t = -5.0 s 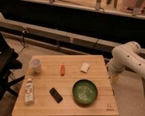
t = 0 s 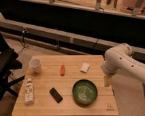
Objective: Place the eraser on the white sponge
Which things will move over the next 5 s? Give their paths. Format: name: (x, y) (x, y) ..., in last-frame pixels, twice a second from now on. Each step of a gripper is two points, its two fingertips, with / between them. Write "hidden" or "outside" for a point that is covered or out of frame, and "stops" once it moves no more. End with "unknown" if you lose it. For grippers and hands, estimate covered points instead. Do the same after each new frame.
robot's right gripper: (106, 85)/(102, 69) (99, 85)/(90, 70) (84, 83)/(72, 71) (76, 85)/(63, 73) (75, 86)/(61, 76) (74, 87)/(59, 78) (72, 88)/(57, 80) (72, 89)/(56, 82) (71, 91)/(55, 83) (70, 92)/(54, 85) (68, 94)/(53, 87)

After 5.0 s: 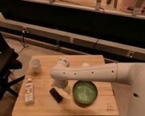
robot's right gripper: (68, 94)/(53, 87) (67, 95)/(52, 88) (66, 95)/(52, 89) (66, 96)/(52, 89) (66, 97)/(52, 89) (66, 97)/(52, 90) (67, 97)/(53, 90) (67, 97)/(53, 90) (67, 98)/(53, 90) (67, 98)/(53, 91) (67, 98)/(53, 91)

